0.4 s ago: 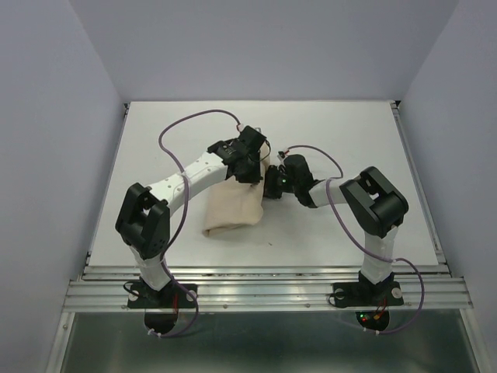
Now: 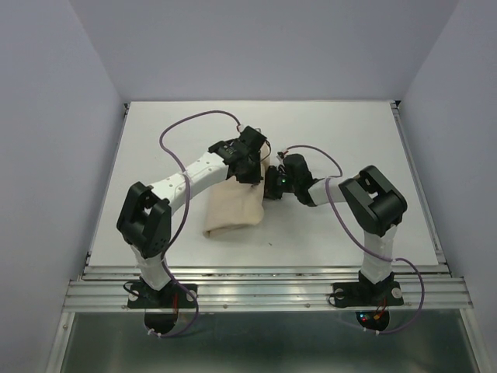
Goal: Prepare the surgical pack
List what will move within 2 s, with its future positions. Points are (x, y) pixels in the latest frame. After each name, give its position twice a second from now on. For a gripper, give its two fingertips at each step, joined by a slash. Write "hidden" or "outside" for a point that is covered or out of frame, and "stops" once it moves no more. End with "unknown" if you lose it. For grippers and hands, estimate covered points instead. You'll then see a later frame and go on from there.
beige folded cloth: (237, 190) (239, 188) (250, 178) stops
left gripper: (256, 184)/(252, 185) (264, 187)/(260, 188) (274, 176)/(270, 177) (300, 136)/(280, 138) (212, 106)/(181, 114)
right gripper: (262, 186)/(262, 192) (276, 188)/(280, 191) (315, 193)/(321, 197) (320, 187)/(335, 194) (331, 180)/(345, 187)

